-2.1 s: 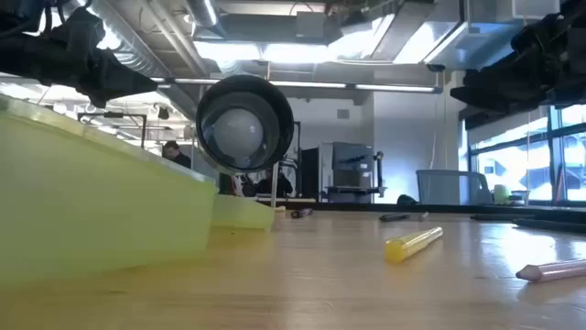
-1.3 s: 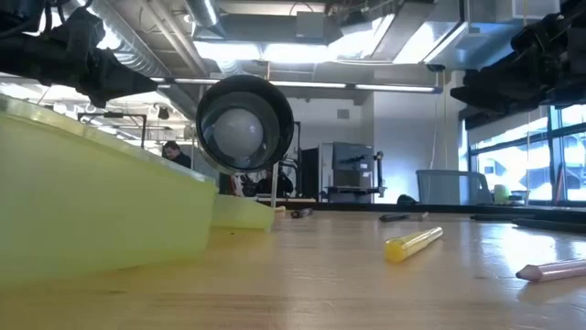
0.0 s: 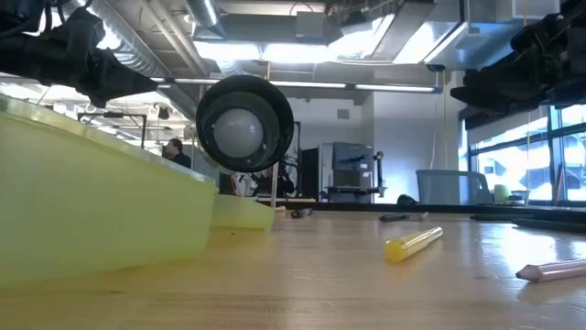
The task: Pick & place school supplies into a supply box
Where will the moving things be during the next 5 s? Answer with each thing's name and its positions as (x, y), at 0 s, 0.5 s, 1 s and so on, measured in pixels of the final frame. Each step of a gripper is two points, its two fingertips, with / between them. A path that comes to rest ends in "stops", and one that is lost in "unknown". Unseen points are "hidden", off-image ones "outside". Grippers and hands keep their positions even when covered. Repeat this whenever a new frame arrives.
robot's left gripper: (157, 86)/(157, 85) (157, 86)/(157, 85) (157, 86)/(157, 85) (157, 86)/(157, 85) (159, 55)/(158, 53) (156, 25)/(153, 13) (128, 75)/(129, 66) (90, 142)/(98, 139) (89, 185)/(100, 183) (82, 205)/(94, 203) (70, 218)/(80, 218)
robot's right gripper: (463, 77)/(452, 89) (462, 72)/(453, 93) (458, 72)/(451, 94) (449, 80)/(449, 97) stops

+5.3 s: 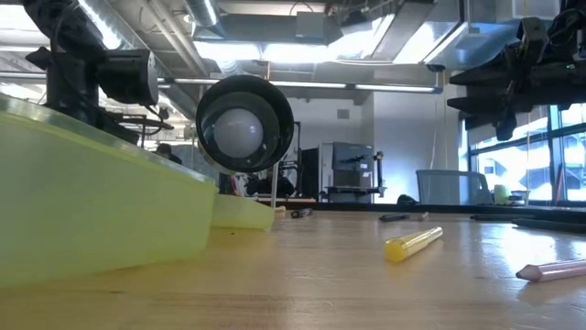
translucent green supply box: (105, 197) (105, 197) (105, 197) (105, 197) (105, 197) (109, 219) (116, 214) (116, 212) (109, 220) (106, 224) (106, 224)
purple marker: hidden hidden (154, 99) hidden (11, 29) hidden hidden hidden hidden hidden hidden
robot's left gripper: (74, 218)/(78, 218) (97, 175)/(102, 175) (196, 24)/(197, 16) outside outside outside outside outside outside (9, 114)/outside outside
robot's right gripper: (449, 78)/(448, 97) (449, 78)/(448, 97) (449, 78)/(448, 97) (448, 80)/(448, 101) (442, 100)/(446, 121) (441, 106)/(446, 128) (440, 113)/(446, 134) stops

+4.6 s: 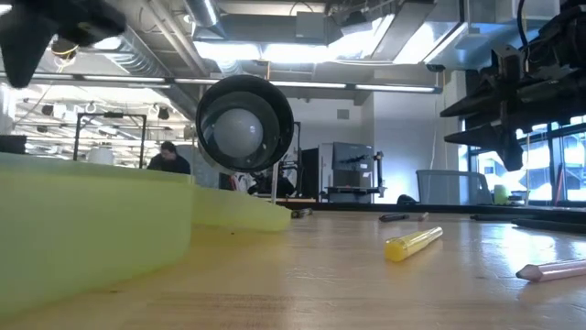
yellow highlighter: hidden hidden hidden hidden hidden hidden (24, 62) (27, 33) hidden hidden hidden
robot's left gripper: (19, 87)/outside outside outside outside outside outside outside outside outside outside outside
robot's right gripper: (441, 113)/(446, 134) (441, 111)/(446, 134) (442, 110)/(446, 134) (442, 110)/(446, 134) (442, 110)/(446, 134) (441, 112)/(446, 134) (441, 112)/(446, 135) (441, 113)/(446, 135) (441, 113)/(446, 135) (441, 113)/(446, 135) (439, 77)/(438, 101)

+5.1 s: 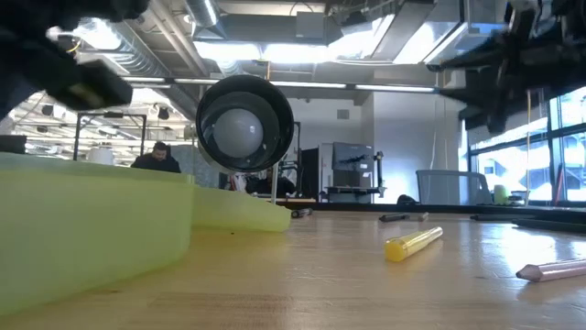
robot's right gripper: (440, 63)/(438, 87) (475, 74)/(488, 87) outside outside outside outside outside outside outside outside outside

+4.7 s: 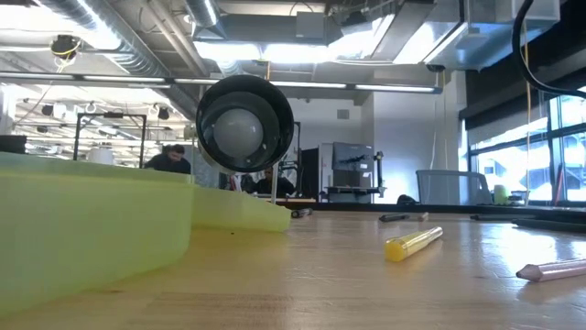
robot's left gripper: outside outside outside outside outside outside outside outside (25, 123)/(16, 119) outside outside
robot's right gripper: outside outside outside outside outside outside outside (554, 26)/(568, 65) (561, 29)/(583, 65) outside outside

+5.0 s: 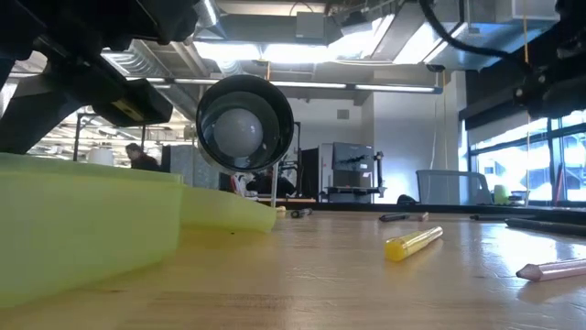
blue pen: hidden hidden hidden hidden (548, 60) hidden hidden hidden hidden (77, 51) (51, 99)
pink pencil: (560, 270) (544, 265) (541, 265) (538, 265) stops
robot's left gripper: outside (3, 142)/outside (50, 97)/(23, 80) (209, 4)/outside outside outside outside outside (231, 27)/(230, 24) (34, 91)/(30, 88) outside
robot's right gripper: outside outside outside outside outside outside outside outside outside outside/(487, 15) (513, 22)/(495, 53)

